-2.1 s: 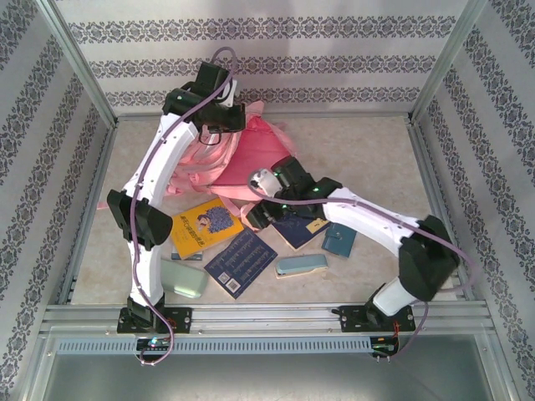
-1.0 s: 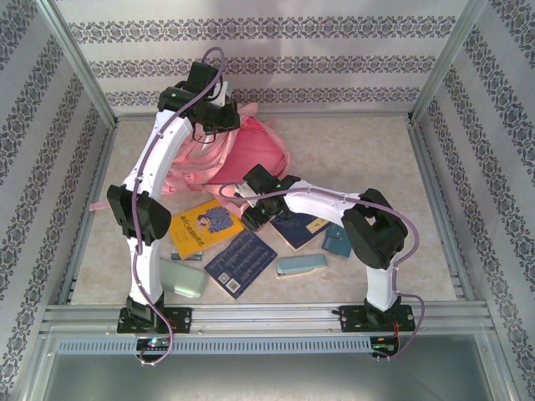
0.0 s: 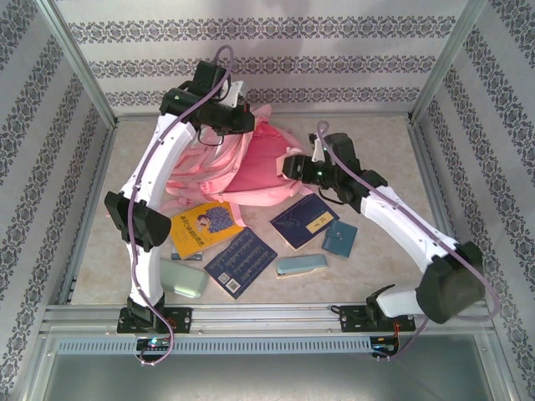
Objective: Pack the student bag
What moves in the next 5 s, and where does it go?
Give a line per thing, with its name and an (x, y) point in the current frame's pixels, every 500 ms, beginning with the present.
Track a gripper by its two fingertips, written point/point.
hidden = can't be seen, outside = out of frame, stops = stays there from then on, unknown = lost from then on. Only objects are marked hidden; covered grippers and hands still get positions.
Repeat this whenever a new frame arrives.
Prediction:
small pink case: (288, 163) (269, 154) hidden hidden hidden hidden hidden hidden hidden hidden hidden
light blue pencil case: (301, 266) (301, 266) (301, 266) (301, 266) (301, 266) (301, 266) (301, 268) (304, 264) (307, 202) (283, 158) (253, 153)
robot's left gripper: (252, 126)/(253, 126) (254, 123)/(255, 123) (248, 114)/(248, 114) (246, 113)/(246, 113) (246, 113)/(246, 113) (247, 114)/(247, 114) (249, 117)/(250, 117) (249, 118)/(250, 118) (250, 118)/(250, 118) (251, 118)/(251, 118) (247, 114)/(247, 113)
robot's right gripper: (285, 165)/(299, 167) (257, 146)/(266, 156) (238, 148)/(252, 160) (262, 133)/(277, 138) (310, 204)/(330, 213) (322, 251)/(336, 273) (312, 253)/(324, 274) (317, 257)/(324, 269) (326, 188)/(332, 198) (294, 121)/(302, 129) (254, 119)/(268, 133)

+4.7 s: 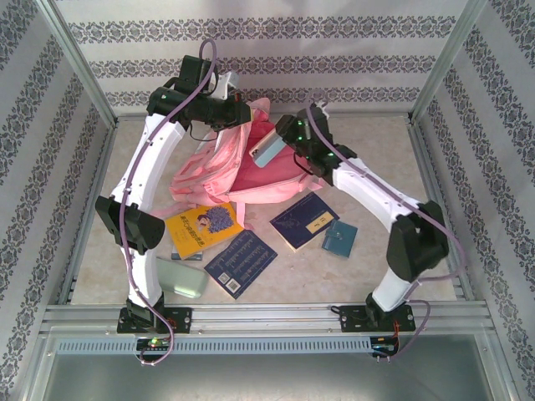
light blue pencil case: (270, 146) (242, 158) (237, 160) stops
teal wallet: (339, 239) (339, 239) (339, 239) (339, 239) (339, 239) (341, 239) (343, 238) (340, 234) (326, 224) (337, 225) (295, 157)
robot's left gripper: (251, 118)/(251, 118) (243, 110)/(243, 110) (242, 109)/(243, 109) (244, 110)/(244, 109) (243, 112)/(243, 111) (242, 113)/(242, 112) stops
robot's right gripper: (282, 123)/(291, 130) (247, 120)/(263, 136) (266, 106)/(287, 112) (326, 201)/(354, 213) (323, 235)/(350, 241) (322, 241)/(348, 245) (328, 241)/(340, 243) (337, 240)/(337, 240) (328, 220)/(329, 220) (341, 222)/(342, 222) (298, 151)/(298, 151)

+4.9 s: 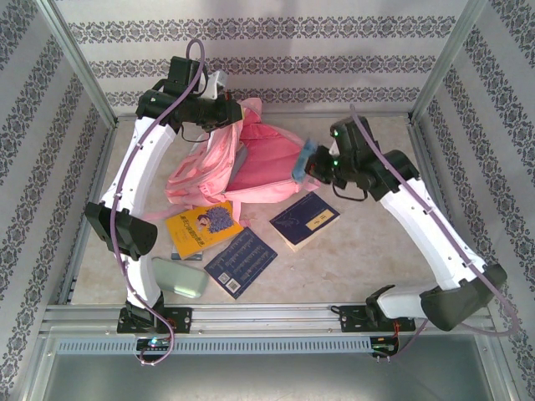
light blue pencil case: (235, 164) (235, 164) (234, 166) (234, 167) (235, 168) (234, 170) (231, 171) stops
teal wallet: (304, 160) (257, 141) (243, 148) (239, 158) (239, 160) (237, 160) (233, 160) stops
mint green pouch: (180, 278) (180, 278) (180, 278) (180, 278) (180, 278) (179, 278) (177, 278) (175, 277) (174, 277) (169, 276) (169, 272)
robot's left gripper: (242, 116)/(242, 116) (242, 116)/(242, 116) (242, 113)/(243, 113) (240, 112)/(240, 112) (240, 111)/(240, 111) (239, 110)/(239, 110) (232, 109)/(233, 108) (227, 109)/(227, 109) stops
robot's right gripper: (308, 169)/(309, 169) (256, 142)/(257, 143) (233, 149)/(233, 149) (224, 148)/(242, 162) (245, 147)/(267, 157) (247, 188)/(268, 176) (203, 276)/(211, 249) (186, 292)/(194, 263) (190, 294)/(199, 267) (186, 292)/(196, 268) (192, 284)/(197, 270)

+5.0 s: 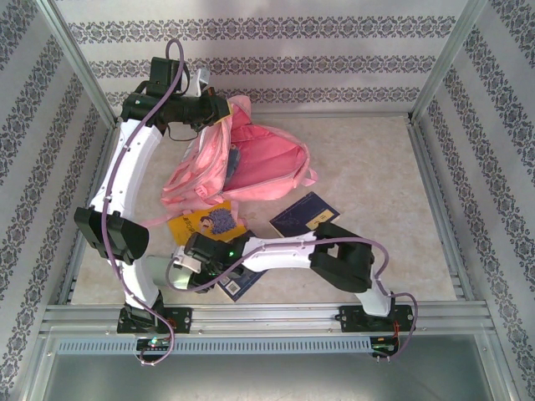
pink backpack: (233, 162) (233, 162) (233, 162) (237, 165) (243, 170) (250, 176) (251, 179) (251, 177) (251, 175) (251, 175) (239, 168)
light blue pencil case: (229, 173) (229, 173) (229, 173) hidden (237, 179) (242, 184) (242, 187) hidden hidden hidden hidden
teal wallet: (232, 162) (232, 162) (232, 162) (234, 163) (242, 168) (247, 175) hidden hidden hidden (254, 168) hidden
mint green pouch: (169, 272) (220, 232) (271, 192) (296, 170) (302, 172) (292, 172) (257, 176) (251, 180) (246, 183) (241, 185) (233, 182)
robot's left gripper: (230, 112)/(230, 112) (230, 112)/(230, 112) (231, 113)/(232, 112) (241, 118)/(242, 118) (248, 125)/(249, 124) (245, 127)/(245, 127) (250, 131)/(251, 130) (253, 123)/(253, 123) (255, 124)/(255, 124) (254, 124)/(255, 124) (245, 124)/(245, 123)
robot's right gripper: (192, 284)/(197, 270) (225, 252)/(232, 238) (284, 219)/(297, 209) (307, 200)/(322, 192) (318, 199)/(332, 190) (308, 197)/(320, 186) (271, 194)/(281, 184) (234, 193)/(252, 178) (245, 183)/(269, 166) (291, 166)/(324, 151) (321, 181)/(351, 187)

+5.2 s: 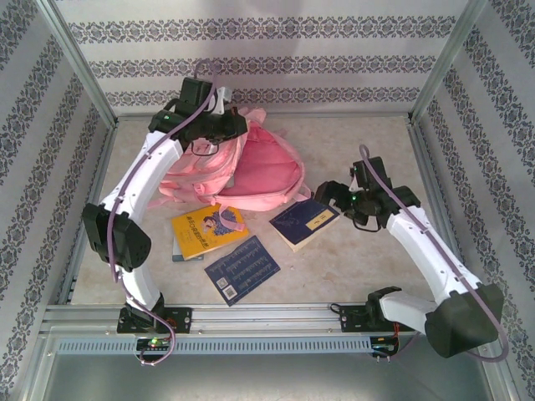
pink backpack: (232, 165) (229, 172) (229, 172) (229, 172) (229, 172) (211, 162) (227, 165) (234, 165) stops
navy book with yellow label: (304, 221) (304, 221) (297, 217) (289, 213) (282, 210) (296, 212) (299, 214) (298, 214) (299, 215) (305, 215) (315, 196)
robot's left gripper: (246, 129)/(247, 128) (271, 168)/(271, 168) (277, 186)/(277, 186) (277, 186)/(277, 186) (276, 185)/(276, 185) (247, 152)/(247, 152) (283, 190)/(283, 190) (287, 197)/(287, 197) (287, 197)/(287, 197) (286, 197)/(287, 197) (277, 182)/(294, 182)
robot's right gripper: (320, 197)/(345, 211) (319, 215)/(331, 232) (314, 205)/(322, 218) (307, 207)/(311, 213) (304, 209)/(305, 209) (317, 209)/(322, 214) (310, 206)/(323, 219) (307, 202)/(316, 213) (302, 194)/(313, 205) (309, 207)/(312, 210) (328, 194)/(330, 195)

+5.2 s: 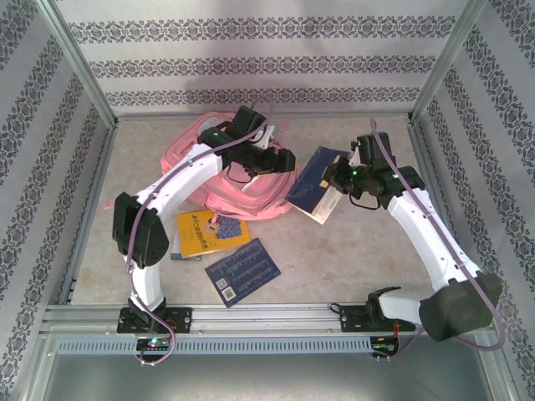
navy book with yellow label: (319, 184) (301, 169) (295, 155) (294, 138) (296, 125) (301, 129) (335, 163) (329, 195) (329, 202) (334, 205) (320, 187)
robot's left gripper: (272, 171)/(292, 169) (279, 164)/(288, 157) (286, 146)/(286, 144) (278, 130)/(279, 129) (281, 123)/(281, 121) (277, 125)/(278, 123) (260, 141)/(278, 137) (259, 172)/(274, 173) (259, 176)/(271, 177) (265, 170)/(265, 170) (243, 135)/(244, 135)
robot's right gripper: (325, 178)/(327, 179) (303, 158)/(305, 160) (303, 152)/(317, 167) (306, 151)/(318, 172) (296, 130)/(299, 148) (304, 132)/(304, 135) (344, 171)/(345, 173) (341, 195)/(343, 197) (340, 202)/(342, 204) (344, 205)/(346, 207) (333, 189)/(335, 191)

